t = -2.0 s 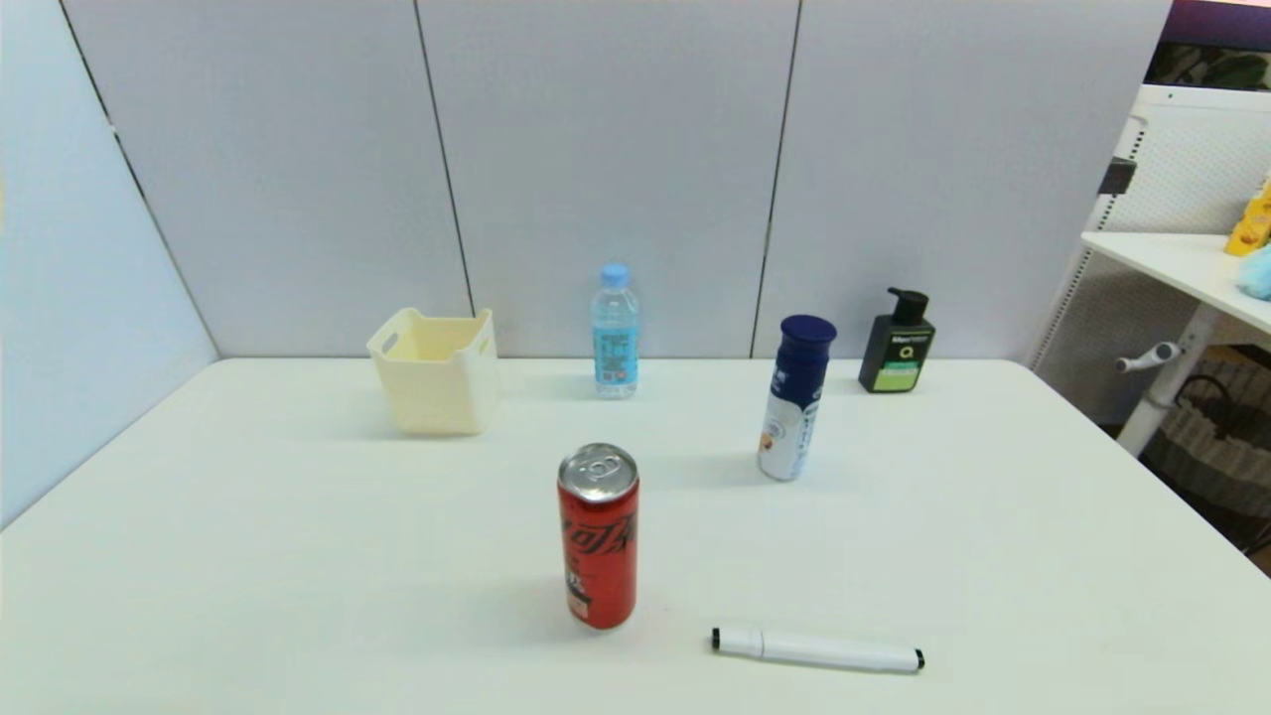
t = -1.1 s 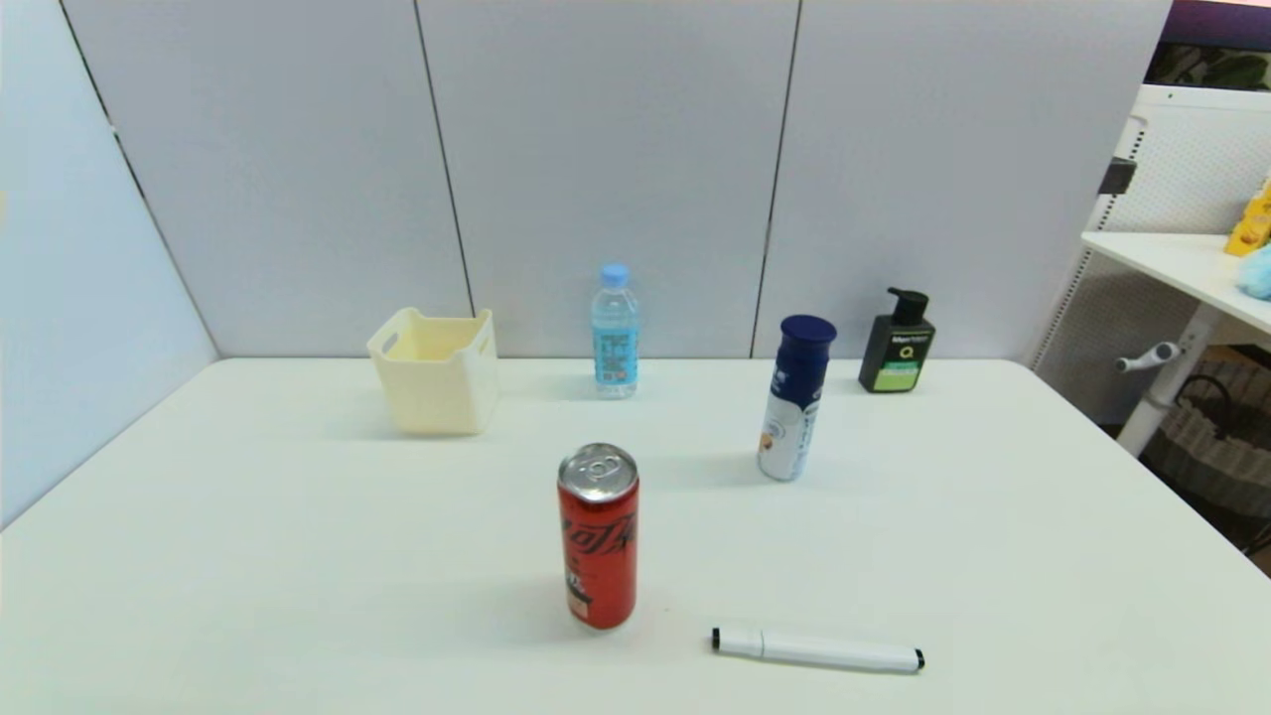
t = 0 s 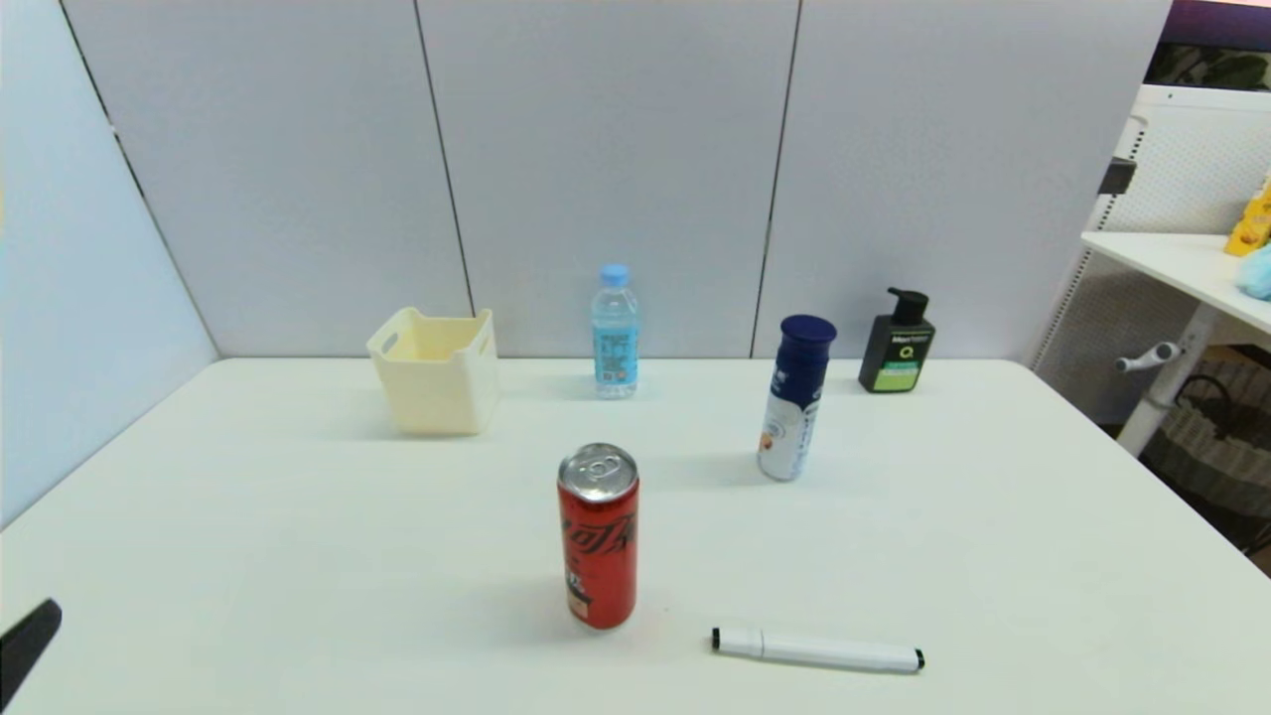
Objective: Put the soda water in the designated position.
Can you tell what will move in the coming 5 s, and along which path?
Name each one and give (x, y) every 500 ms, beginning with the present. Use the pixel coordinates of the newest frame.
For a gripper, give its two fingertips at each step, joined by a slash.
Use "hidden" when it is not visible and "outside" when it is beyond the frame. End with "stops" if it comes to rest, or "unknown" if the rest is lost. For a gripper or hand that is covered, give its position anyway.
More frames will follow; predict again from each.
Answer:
robot's left gripper: outside outside/(136, 217) (331, 80)/(452, 84) (530, 166)/(622, 163) (567, 239)/(650, 224) (582, 279)/(659, 270) (586, 300)/(661, 303) (592, 306)/(664, 306) (578, 311)/(649, 307) (580, 314)/(649, 309) (592, 316)/(640, 314)

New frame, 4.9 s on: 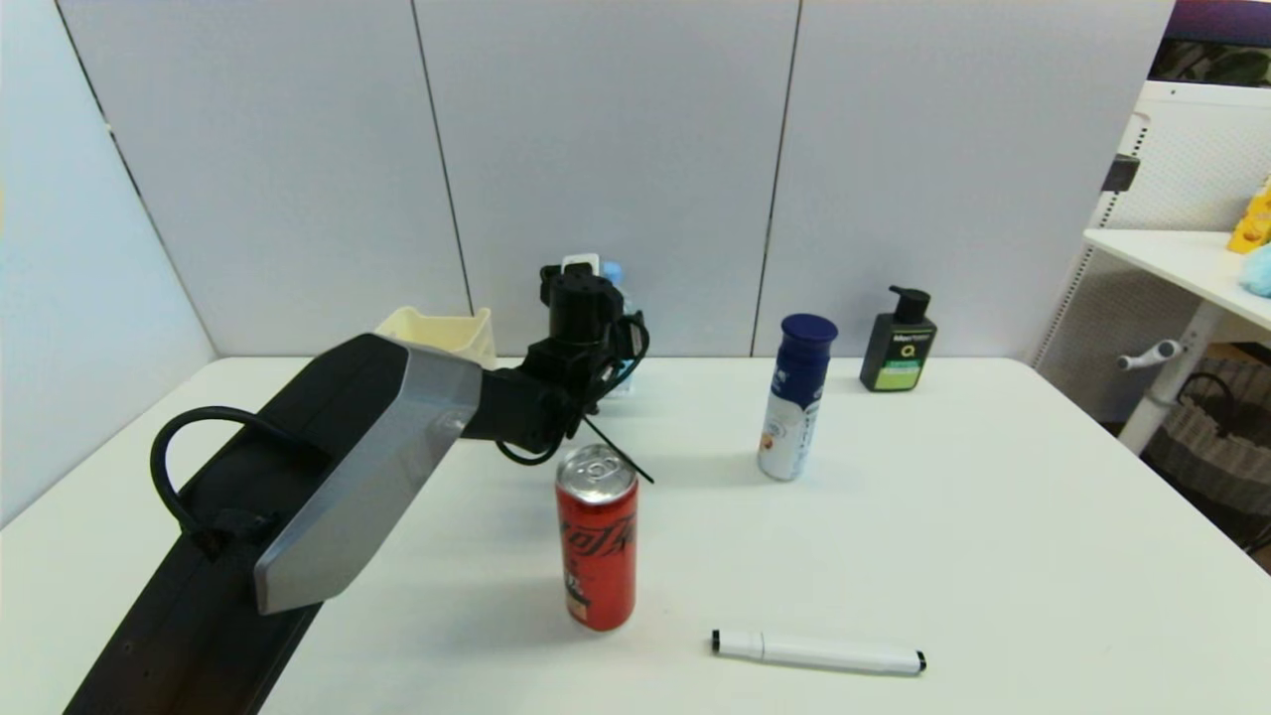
clear water bottle with blue cap and label: (614, 332) (610, 330) (592, 281) (454, 150) (302, 96) (288, 155) (322, 247) (357, 339) (362, 369) (372, 402) (384, 417)
robot's left gripper: (589, 316)/(643, 313) (601, 319)/(634, 317) (587, 269)/(623, 266) (480, 140)/(526, 136) (252, 38)/(309, 37) (319, 133)/(346, 136) (368, 232)/(393, 243) (380, 298)/(404, 312) (380, 327)/(404, 344) (390, 357)/(414, 376) (412, 380)/(434, 397)

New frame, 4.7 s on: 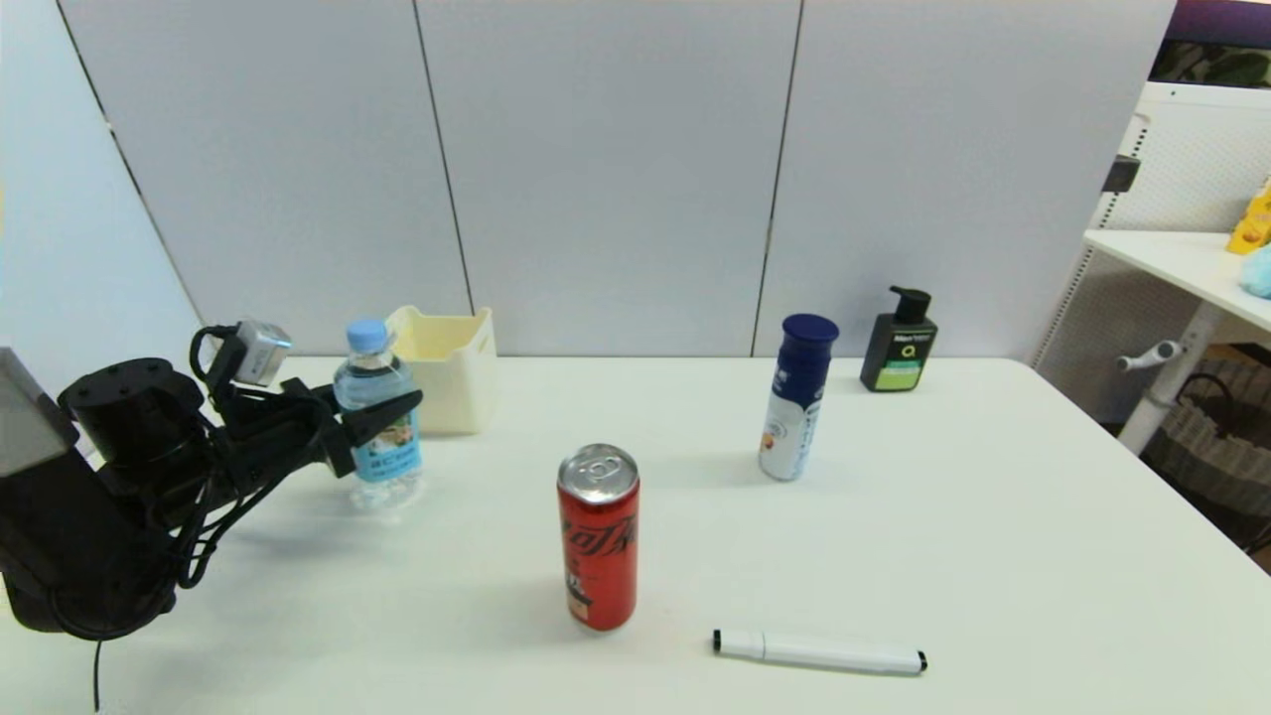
clear water bottle with blue cap and label: (379, 419) (388, 416) (398, 412) (406, 409) stops
robot's left gripper: (401, 372)/(424, 390) (414, 374)/(436, 392) (417, 372)/(439, 388) (428, 375)/(453, 393) (421, 361)/(458, 389) (341, 266)/(396, 284) (97, 174)/(222, 172) outside/(60, 400) outside outside outside

